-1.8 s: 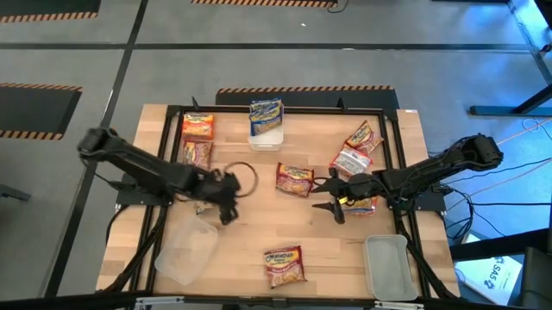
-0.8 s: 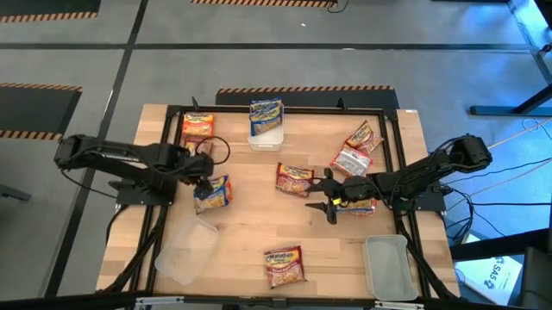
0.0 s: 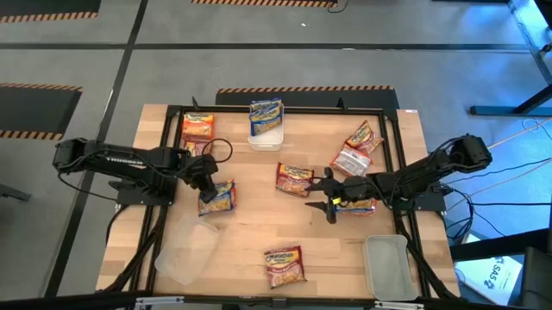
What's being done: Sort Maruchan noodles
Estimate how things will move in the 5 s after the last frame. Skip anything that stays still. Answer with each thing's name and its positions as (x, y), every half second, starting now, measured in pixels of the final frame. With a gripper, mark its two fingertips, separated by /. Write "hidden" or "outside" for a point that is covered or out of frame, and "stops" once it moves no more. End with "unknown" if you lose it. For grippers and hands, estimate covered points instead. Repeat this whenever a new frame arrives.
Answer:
blue noodle packet: (216, 197) (216, 198) (219, 199) (230, 198) (245, 198) (254, 195) (263, 193) (268, 193) (269, 191) (270, 180) (269, 183)
robot's left gripper: (210, 188)/(214, 193) (211, 191)/(212, 192) (215, 190)/(215, 190) (230, 185)/(230, 185) (254, 191)/(254, 191) (263, 186)/(263, 186) (265, 185)/(265, 185) (266, 189)/(266, 191) (269, 172)/(270, 177) (272, 165)/(273, 172) (268, 172)/(268, 185)
robot's right gripper: (304, 203)/(305, 191) (304, 203)/(305, 190) (304, 202)/(304, 190) (304, 204)/(304, 192) (301, 208)/(301, 195) (281, 214)/(281, 198) (266, 201)/(268, 189) (267, 196)/(267, 195) (268, 196)/(268, 194) (268, 185)/(268, 183) (270, 187)/(270, 185)

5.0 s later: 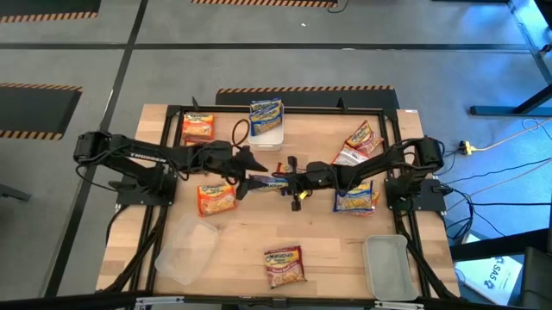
blue noodle packet: (269, 183) (270, 183) (270, 182) (270, 180) (269, 163) (267, 146) (266, 129) stops
robot's left gripper: (268, 172)/(268, 185) (272, 177)/(272, 191) (267, 178)/(268, 191) (267, 181)/(267, 187) (265, 163)/(265, 169) (263, 117)/(264, 122) (264, 116)/(265, 121) (265, 126)/(265, 130) (266, 127)/(266, 133) (263, 113)/(264, 123) (271, 113)/(275, 123)
robot's right gripper: (270, 187)/(270, 185) (270, 187)/(269, 185) (268, 187)/(268, 185) (268, 190)/(268, 182) (287, 188)/(287, 175) (298, 185)/(299, 172) stops

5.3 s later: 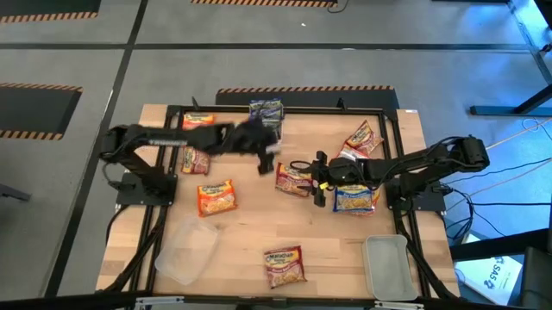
blue noodle packet: (353, 197) (353, 197) (353, 197) (353, 197) (353, 197) (351, 198) (350, 198) (339, 201) (326, 205) (321, 209) (317, 231)
robot's left gripper: (278, 143)/(281, 154) (284, 181)/(284, 194) (289, 184)/(290, 195) (320, 190)/(320, 201) (342, 196)/(341, 207) (333, 193)/(333, 203) (331, 193)/(331, 203) (320, 193)/(320, 203) (312, 192)/(311, 202) (301, 198)/(299, 209) (298, 207)/(296, 219)
robot's right gripper: (297, 187)/(298, 174) (326, 205)/(327, 192) (363, 200)/(370, 189) (362, 194)/(370, 186) (362, 196)/(370, 187) (362, 201)/(371, 192) (357, 205)/(365, 196) (346, 207)/(352, 197) (328, 205)/(333, 193) (318, 216)/(322, 204) (321, 246)/(318, 232)

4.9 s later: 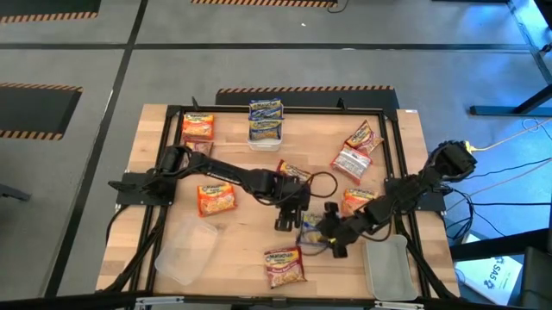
blue noodle packet: (317, 229) (319, 236) (320, 238) (320, 238) (321, 239) (318, 234) (317, 232) (316, 228) (304, 195) (271, 129) (267, 130)
robot's left gripper: (298, 205)/(296, 216) (310, 214)/(308, 226) (321, 211)/(320, 222) (320, 213)/(320, 224) (319, 219)/(319, 230) (314, 233)/(315, 241) (318, 233)/(318, 238) (318, 234)/(317, 239) (302, 193)/(302, 199) (270, 128)/(271, 134) (267, 127)/(267, 132)
robot's right gripper: (319, 243)/(317, 229) (325, 260)/(323, 245) (330, 275)/(329, 259) (328, 270)/(327, 255) (327, 268)/(327, 253) (327, 260)/(326, 246) (324, 256)/(324, 242) (328, 265)/(328, 250) (326, 259)/(328, 244) (322, 254)/(325, 239) (319, 242)/(323, 229)

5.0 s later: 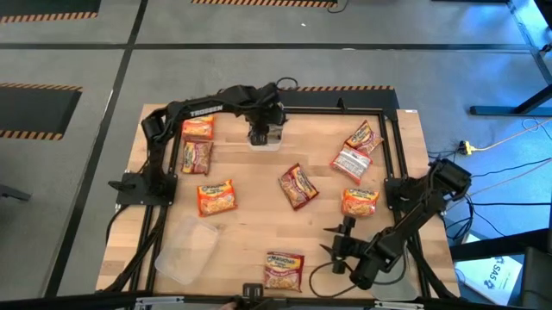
dark red noodle packet: (298, 186) (298, 186) (298, 186) (298, 186) (298, 186) (298, 186) (298, 187) (296, 192) (292, 201) stops
robot's left gripper: (267, 127)/(267, 132) (272, 129)/(272, 136) (271, 124)/(271, 134) (267, 166)/(268, 175) (285, 184)/(284, 195) (282, 184)/(284, 194) (280, 189)/(282, 198) (278, 184)/(280, 194) (277, 177)/(281, 186) (281, 188)/(287, 194) (284, 196)/(288, 201)
robot's right gripper: (319, 242)/(323, 229) (317, 237)/(322, 224) (315, 233)/(320, 220) (310, 218)/(314, 205) (307, 206)/(307, 192) (301, 195)/(305, 183) (302, 183)/(307, 173) (299, 198)/(303, 187) (299, 204)/(301, 192) stops

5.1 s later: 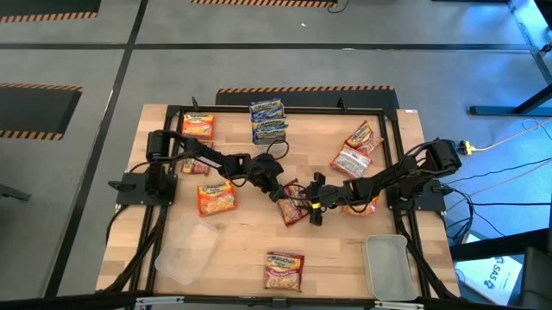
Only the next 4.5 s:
dark red noodle packet: (292, 202) (295, 206) (292, 202) (288, 195) (284, 189) (290, 183) (292, 181) (292, 179) (290, 185) (288, 193)
robot's left gripper: (284, 196)/(288, 200) (287, 197)/(288, 200) (290, 198)/(290, 199) (286, 191)/(286, 192) (274, 184)/(274, 185) (277, 177)/(277, 178) (277, 176)/(277, 177) (277, 174)/(277, 178) (273, 177)/(274, 187) (277, 178)/(278, 192)
robot's right gripper: (297, 204)/(299, 192) (302, 201)/(304, 189) (309, 203)/(311, 191) (308, 207)/(310, 194) (308, 205)/(309, 192) (300, 200)/(301, 187) (293, 190)/(294, 177) (293, 185)/(293, 180) (295, 191)/(296, 186) (295, 198)/(295, 193)

